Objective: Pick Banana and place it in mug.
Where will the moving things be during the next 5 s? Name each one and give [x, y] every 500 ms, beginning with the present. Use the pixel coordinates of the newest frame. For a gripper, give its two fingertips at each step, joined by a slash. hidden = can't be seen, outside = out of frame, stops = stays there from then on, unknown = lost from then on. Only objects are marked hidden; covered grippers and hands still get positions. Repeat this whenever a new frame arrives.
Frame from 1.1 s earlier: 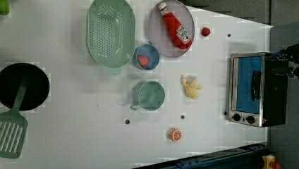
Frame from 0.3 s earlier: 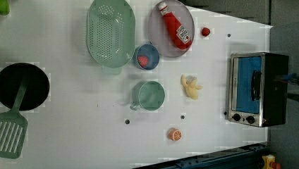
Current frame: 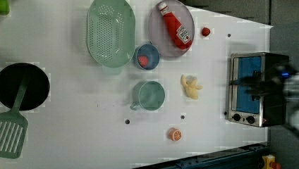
peeled toy banana: [191, 87] [191, 87] [191, 87] [192, 86] [206, 85] [234, 84] [225, 87] [189, 95] [168, 92] [160, 90] [158, 88]
black robot gripper: [230, 83]/[245, 91] [196, 94]/[207, 97] [187, 95]/[196, 97] [187, 93]/[194, 96] [201, 92]/[207, 94] [226, 93]/[233, 95] [216, 97]/[223, 99] [182, 106]/[189, 108] [160, 101]/[167, 103] [154, 98]/[160, 100] [158, 93]/[164, 96]

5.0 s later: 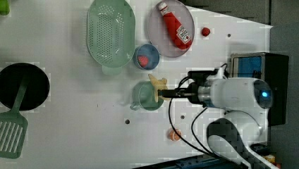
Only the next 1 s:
peeled toy banana: [158, 87] [154, 90] [151, 93]
black robot gripper: [158, 92]/[164, 95] [209, 87]/[217, 94] [260, 81]/[271, 94]

